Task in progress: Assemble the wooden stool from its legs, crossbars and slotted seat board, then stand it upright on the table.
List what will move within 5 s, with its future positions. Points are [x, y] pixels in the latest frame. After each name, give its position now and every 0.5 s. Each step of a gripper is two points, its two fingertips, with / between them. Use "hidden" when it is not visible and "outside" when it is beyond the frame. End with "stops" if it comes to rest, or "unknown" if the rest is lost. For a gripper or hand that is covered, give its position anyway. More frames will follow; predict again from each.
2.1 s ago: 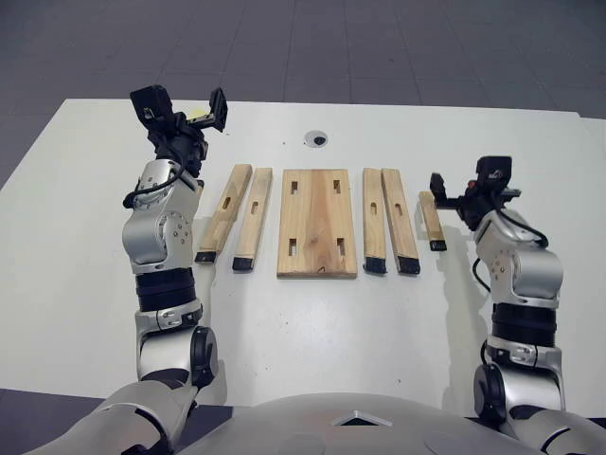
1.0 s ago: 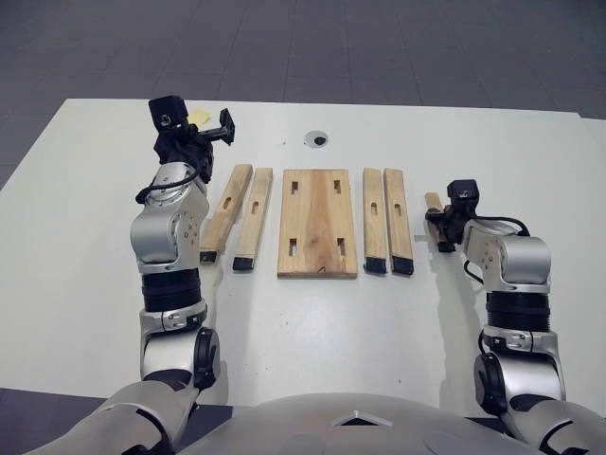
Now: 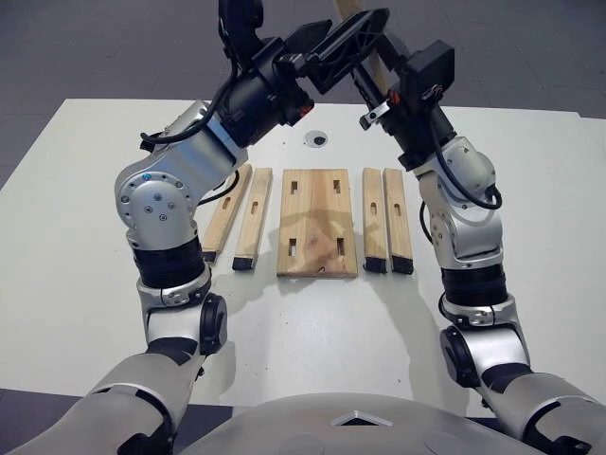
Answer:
short wooden crossbar: [367, 47] [341, 60] [335, 64] [331, 67] [312, 66] [232, 81] [210, 173] [205, 177] [208, 178] [208, 181] [209, 184]
left gripper: [333, 20]/[387, 10] [320, 21]/[357, 5] [321, 28]/[356, 14] [320, 35]/[348, 24] [298, 38]/[318, 30] [208, 55]/[225, 45] [191, 155]/[206, 149] [187, 159]/[202, 153] [192, 161]/[208, 156] [198, 175]/[214, 172] [204, 189]/[220, 188]
right gripper: [350, 57]/[384, 31] [323, 67]/[349, 43] [319, 75]/[345, 49] [316, 79]/[341, 51] [324, 98]/[349, 70] [370, 156]/[404, 138] [420, 114]/[483, 116] [417, 111]/[481, 112] [415, 105]/[480, 105] [407, 78]/[475, 78] [399, 52]/[470, 50]

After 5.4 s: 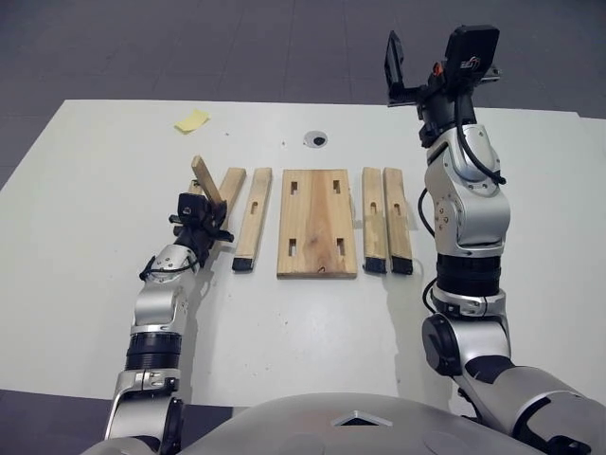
left gripper: [208, 200]/[225, 201] [194, 182]/[225, 178] [116, 88]/[144, 77] [93, 42]/[127, 32] [133, 61]/[187, 58] [117, 27]/[184, 27] [137, 59]/[199, 60] [168, 100]/[225, 102] [170, 100]/[227, 102] [169, 98]/[225, 99] [158, 84]/[216, 85]
right gripper: [392, 30]/[466, 28] [399, 23]/[473, 19] [403, 24]/[476, 19] [394, 38]/[465, 33] [378, 58]/[447, 51] [374, 66]/[440, 58] [378, 66]/[444, 58] [380, 66]/[446, 58] [381, 67]/[447, 60] [383, 68]/[449, 61] [385, 71]/[450, 65]

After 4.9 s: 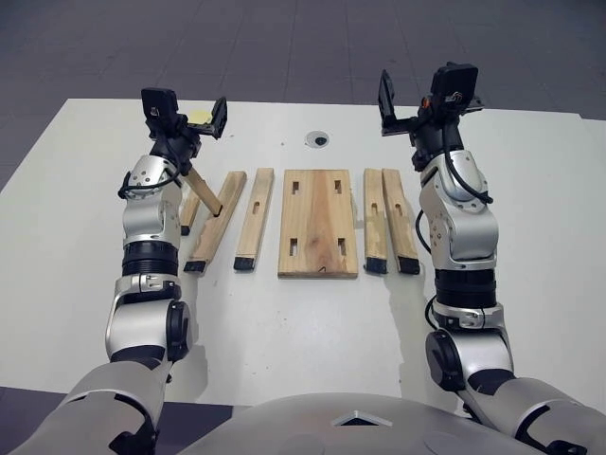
short wooden crossbar: [201, 191] [201, 191] [201, 191] [201, 191] [201, 191] [210, 173] [234, 90] [259, 8] [289, 14] [319, 20] [348, 29]
wooden stool leg: [214, 223] [214, 223] [214, 223] [214, 223] [215, 223] [222, 206] [245, 126] [268, 46] [293, 56] [318, 65] [349, 74]
left gripper: [168, 96]/[224, 97] [117, 39]/[185, 36] [151, 139]/[211, 140] [180, 215]/[230, 220] [185, 236]/[229, 241] [199, 224]/[225, 227] [216, 153]/[246, 160] [232, 82]/[267, 94] [255, 88]/[288, 102] [277, 93]/[309, 111] [291, 101]/[323, 123]
right gripper: [384, 69]/[450, 63] [386, 81]/[451, 75] [405, 84]/[471, 80] [408, 95]/[473, 89] [403, 92]/[469, 87] [407, 65]/[473, 63] [428, 33]/[473, 31] [449, 0]/[473, 0] [422, 1]/[444, 0] [395, 2]/[415, 0] [384, 4]/[403, 2]

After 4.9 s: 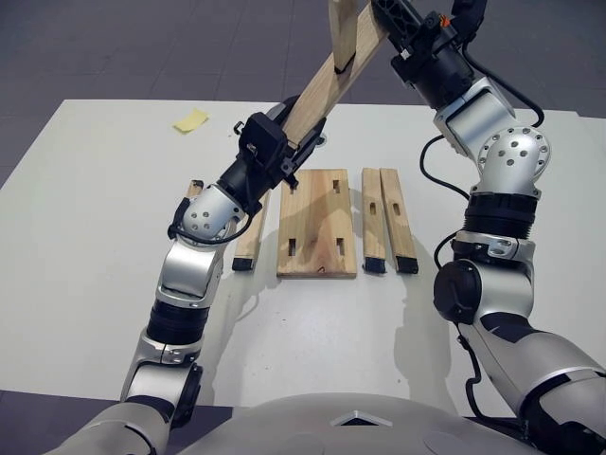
short wooden crossbar: [343, 26] [370, 44] [398, 62] [387, 97] [377, 81] [375, 98] [373, 126] [372, 155] [367, 162] [344, 174] [333, 185]
wooden stool leg: [338, 73] [391, 76] [444, 78] [432, 111] [423, 100] [420, 115] [417, 139] [415, 164] [410, 170] [395, 167] [384, 171]
slotted wooden seat board: [317, 223] [317, 223] [317, 223] [317, 223] [319, 214] [319, 208] [319, 203] stops
left gripper: [295, 97]/[326, 118] [275, 118]/[313, 143] [254, 139]/[300, 169] [299, 212]/[318, 265] [307, 215]/[319, 268] [267, 176]/[294, 210] [218, 131]/[263, 143] [169, 86]/[232, 77] [176, 84]/[240, 74] [178, 73]/[244, 62] [180, 60]/[250, 49]
right gripper: [374, 3]/[392, 0] [426, 10]/[445, 12] [478, 17]/[497, 24] [462, 55]/[482, 61] [457, 40]/[477, 47] [453, 59]/[473, 67] [448, 90]/[467, 98] [442, 121]/[462, 129] [435, 129]/[456, 136] [404, 125]/[431, 133] [385, 133]/[414, 139]

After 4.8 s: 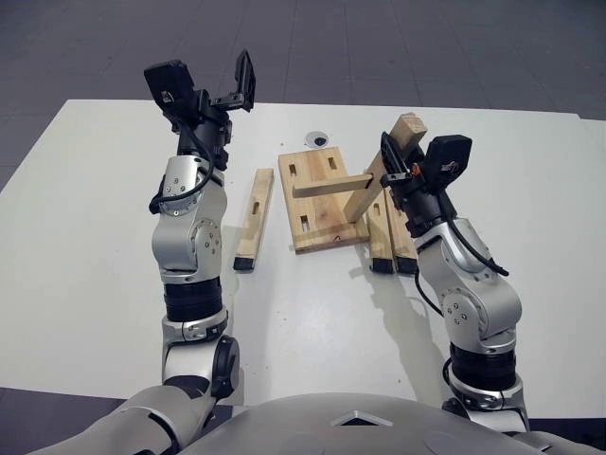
wooden stool leg: [399, 221] [400, 221] [404, 220] [404, 220] [404, 220] [415, 216] [414, 216] [410, 215] [520, 45] [478, 20] [399, 30]
left gripper: [176, 62]/[245, 49] [187, 58]/[257, 49] [196, 58]/[265, 50] [179, 61]/[247, 50] [159, 55]/[227, 43] [173, 64]/[238, 55] [185, 72]/[243, 67] [191, 82]/[245, 82] [158, 25]/[204, 14] outside outside
right gripper: [384, 133]/[414, 139] [384, 136]/[415, 141] [411, 118]/[451, 120] [520, 34]/[565, 33] [399, 206]/[452, 201] [410, 226]/[457, 219] [399, 228]/[438, 214] [403, 228]/[427, 221] [509, 38]/[545, 37] [463, 20]/[504, 11] [380, 45]/[423, 26]

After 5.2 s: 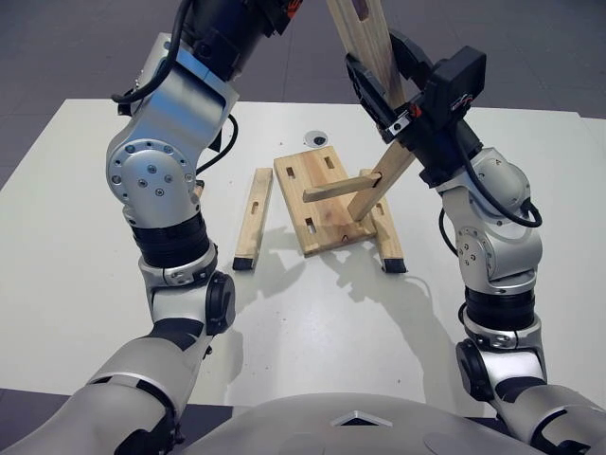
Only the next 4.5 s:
short wooden crossbar: [342, 188] [342, 188] [342, 188] [342, 188] [335, 188] [315, 191] stops
wooden stool leg: [393, 168] [393, 168] [393, 168] [393, 168] [386, 170] [369, 179] [365, 182] [365, 182] [366, 185] [367, 189]
slotted wooden seat board: [323, 201] [323, 201] [323, 201] [323, 201] [320, 201] [312, 203] stops
wooden stool leg: [367, 34] [358, 38] [315, 28] [243, 58] [227, 146] [244, 171] [235, 172] [233, 177] [244, 175] [258, 174]
left gripper: outside outside outside outside [187, 103]/[209, 91] [207, 130]/[230, 119] [193, 132]/[215, 121] [191, 139]/[212, 130] [208, 138]/[229, 129] [233, 137]/[255, 128]
right gripper: [347, 55]/[391, 31] [340, 66]/[382, 41] [396, 43]/[442, 28] [451, 70]/[503, 53] [389, 184]/[433, 141] [365, 199]/[405, 153] [373, 191]/[417, 153] [380, 183]/[427, 150] [419, 66]/[500, 50] [415, 0]/[521, 0]

